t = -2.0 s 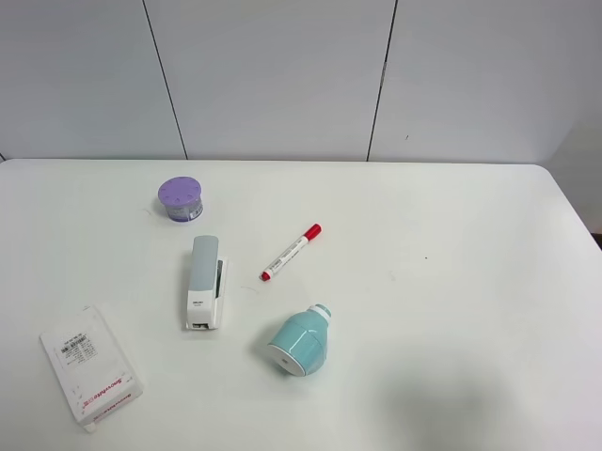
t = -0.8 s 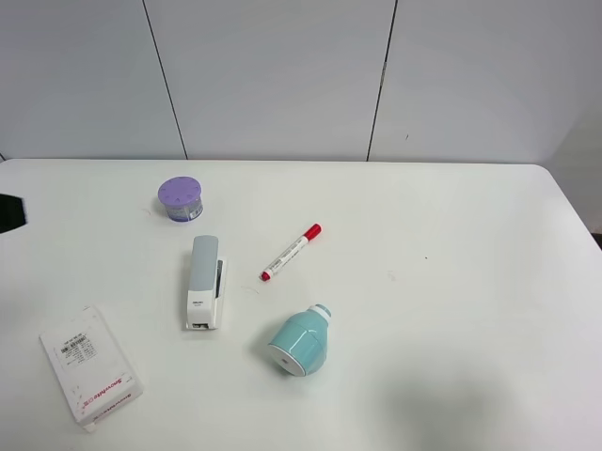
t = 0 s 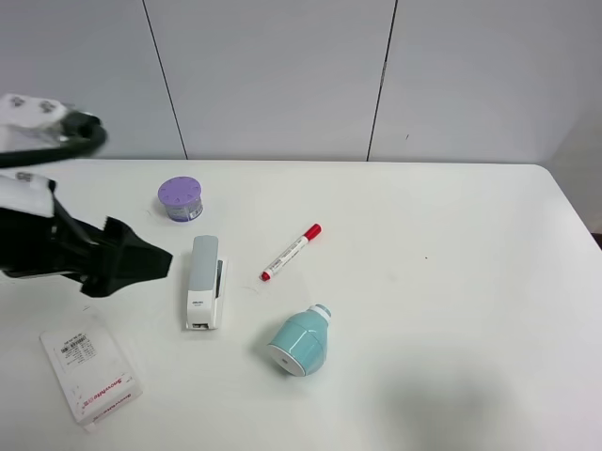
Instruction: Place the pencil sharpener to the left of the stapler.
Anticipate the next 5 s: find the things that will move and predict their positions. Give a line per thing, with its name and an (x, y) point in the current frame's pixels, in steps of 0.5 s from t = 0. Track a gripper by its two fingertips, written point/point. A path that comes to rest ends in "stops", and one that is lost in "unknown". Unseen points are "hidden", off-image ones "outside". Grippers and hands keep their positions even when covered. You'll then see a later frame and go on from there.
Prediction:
black robot gripper: (169, 259)/(168, 267) (260, 314)/(260, 320) (297, 331)/(301, 335) (305, 340)/(309, 344) (304, 341)/(318, 351) (290, 334)/(326, 360) (277, 331)/(331, 371) (280, 330)/(337, 368) (284, 332)/(337, 366) stops

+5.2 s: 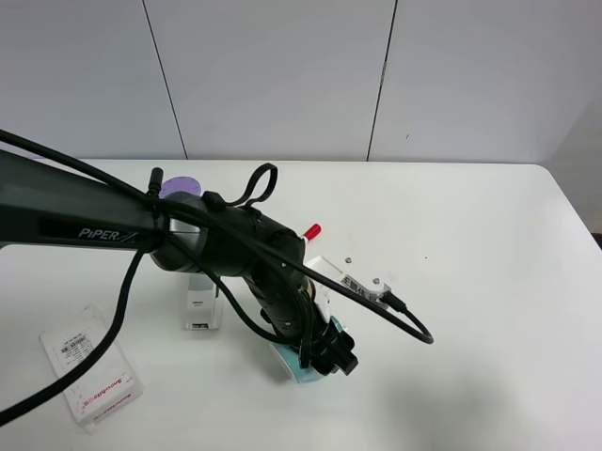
teal pencil sharpener: (309, 349) (308, 348) (307, 347) (307, 347) (308, 348) (307, 346) (306, 345) (307, 337) (307, 323) (260, 266) (160, 204)
black robot gripper: (286, 334)/(333, 364) (285, 332)/(331, 364) (285, 328)/(326, 367) (285, 325)/(323, 371) (286, 323)/(321, 374) (286, 326)/(322, 370) (287, 329)/(323, 367) (288, 321)/(325, 360) (287, 308)/(325, 346) (238, 254)/(279, 289) (135, 195)/(180, 224)

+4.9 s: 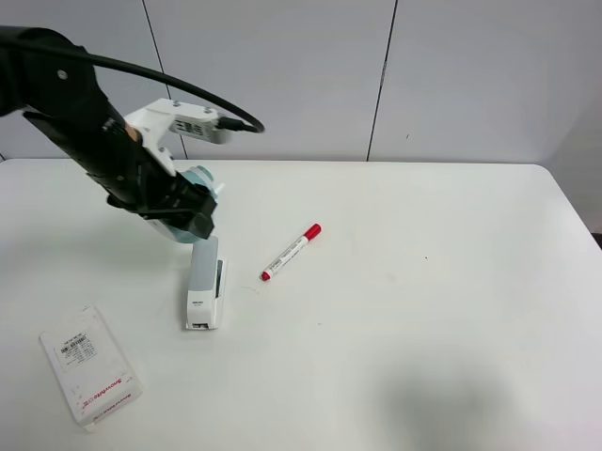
teal pencil sharpener: (184, 206) (128, 213) (109, 229) (124, 255) (142, 255) (141, 259) (140, 263) (140, 263) stops
black robot gripper: (159, 196)/(202, 226) (102, 207)/(152, 230) (81, 226)/(137, 243) (95, 251)/(150, 269) (114, 250)/(167, 269) (113, 253)/(167, 273) (113, 257)/(167, 278) (113, 258)/(167, 278) (111, 258)/(167, 279) (108, 242)/(167, 260) (104, 224)/(167, 240)

